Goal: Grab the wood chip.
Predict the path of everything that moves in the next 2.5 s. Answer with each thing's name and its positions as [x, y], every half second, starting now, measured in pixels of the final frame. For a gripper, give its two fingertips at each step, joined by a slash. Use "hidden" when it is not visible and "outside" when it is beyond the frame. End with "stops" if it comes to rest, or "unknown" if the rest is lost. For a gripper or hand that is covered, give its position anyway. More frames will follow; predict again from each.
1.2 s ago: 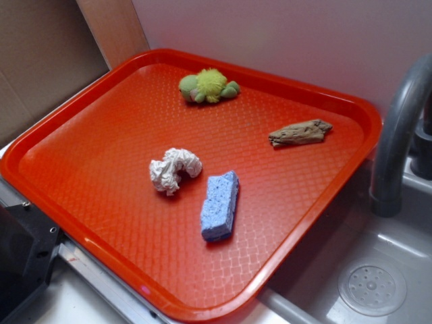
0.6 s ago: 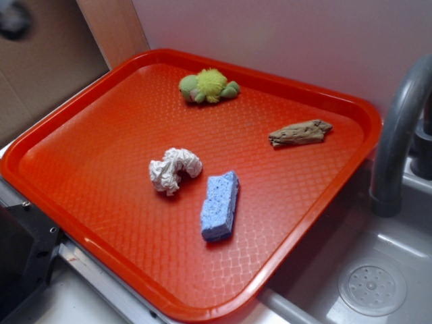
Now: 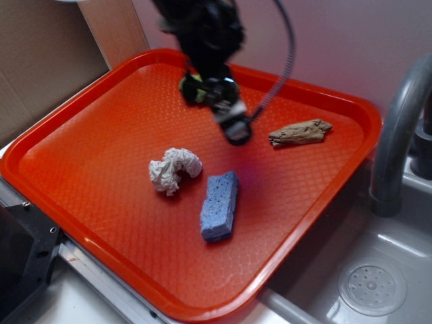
brown wood chip: [300, 133] [303, 134] [316, 138] [317, 142] [218, 88] hidden
robot's right gripper: [234, 93]/[246, 126] [286, 117]/[302, 151] [316, 141]/[330, 174] [320, 147]/[328, 166] [232, 102]/[241, 118] outside

